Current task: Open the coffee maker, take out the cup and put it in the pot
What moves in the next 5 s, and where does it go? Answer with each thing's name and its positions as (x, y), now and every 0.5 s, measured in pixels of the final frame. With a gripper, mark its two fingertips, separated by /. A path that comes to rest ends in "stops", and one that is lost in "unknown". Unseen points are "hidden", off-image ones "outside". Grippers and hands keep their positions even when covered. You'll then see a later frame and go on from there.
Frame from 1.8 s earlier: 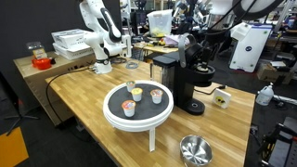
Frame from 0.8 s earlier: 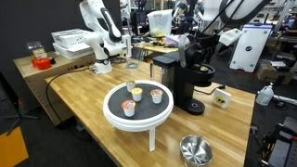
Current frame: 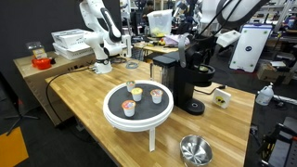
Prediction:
gripper: (206, 65)/(197, 71) (203, 69)/(198, 71) (200, 70)/(199, 70) (200, 70)/(200, 70) (201, 69)/(200, 69) (202, 60)/(201, 60) (202, 55)/(201, 55) (206, 58)/(203, 59) (211, 56)/(203, 60) (212, 61)/(202, 66) (212, 63)/(202, 68)

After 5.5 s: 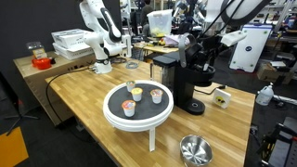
white coffee pod with green lid: (203, 66) (203, 66) (202, 66) (202, 66) (202, 66) (203, 57) (206, 60) (209, 72) (207, 87) (206, 98) (209, 105)
gripper: (210, 66)/(201, 72) (210, 66)/(201, 72) (207, 67)/(199, 72) (204, 66)/(200, 69) (204, 66)/(200, 68) (204, 56)/(199, 59) (207, 58)/(203, 62) (208, 70)/(206, 74) (207, 83)/(205, 90) (205, 91)/(203, 98) (208, 100)/(206, 107)

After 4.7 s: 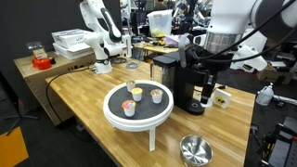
white coffee pod with green lid: (206, 101) (211, 107) (214, 111) (215, 114) (214, 119) (210, 135) (207, 144) (205, 145) (204, 148) (201, 148) (198, 148)
gripper: (205, 95)/(203, 102) (210, 102)/(209, 109) (213, 109)/(213, 116) (214, 108)/(213, 116) (213, 111)/(213, 119) (206, 128)/(209, 138) (203, 138)/(207, 148) (201, 139)/(204, 149) (201, 143)/(204, 152) (201, 143)/(203, 152) (199, 142)/(201, 150)

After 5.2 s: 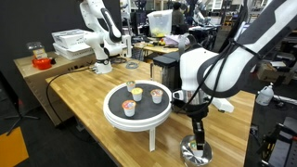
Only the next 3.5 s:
gripper: (197, 139)/(200, 149) (196, 133)/(199, 147) (201, 119)/(205, 134) (220, 107)/(226, 122) (223, 106)/(229, 121) stops

